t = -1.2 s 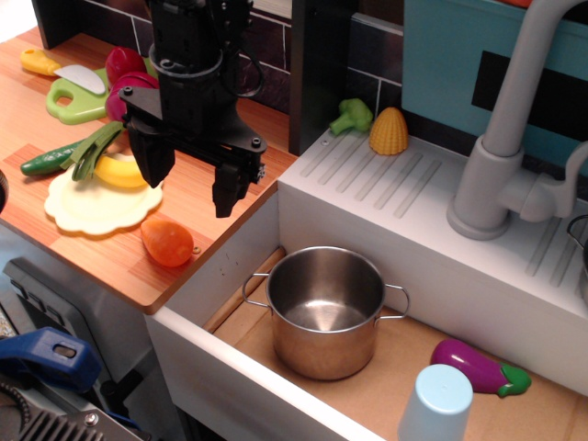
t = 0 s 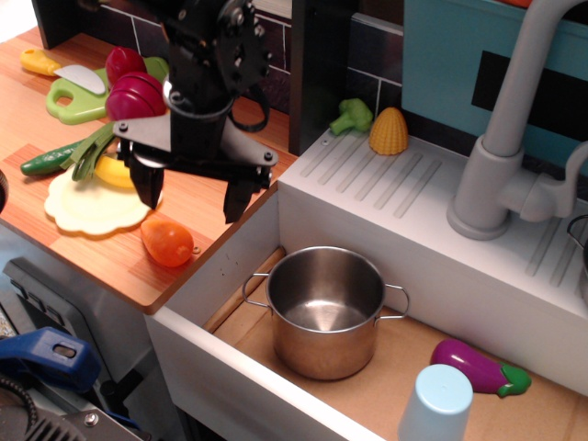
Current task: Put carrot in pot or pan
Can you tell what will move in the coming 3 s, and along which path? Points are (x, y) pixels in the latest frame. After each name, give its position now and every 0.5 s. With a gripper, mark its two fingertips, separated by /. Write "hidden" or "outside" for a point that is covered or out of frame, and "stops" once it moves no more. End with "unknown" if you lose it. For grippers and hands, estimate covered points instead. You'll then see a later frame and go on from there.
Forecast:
orange toy carrot: (167, 242) (167, 242) (167, 242) (167, 242) (175, 239) (241, 246) (280, 250)
black robot gripper: (152, 208)/(230, 222) (136, 226)/(214, 234) (130, 242)/(204, 246) (133, 259)/(205, 261) (153, 264)/(206, 264) (214, 268)/(271, 267) (251, 270)/(310, 269)

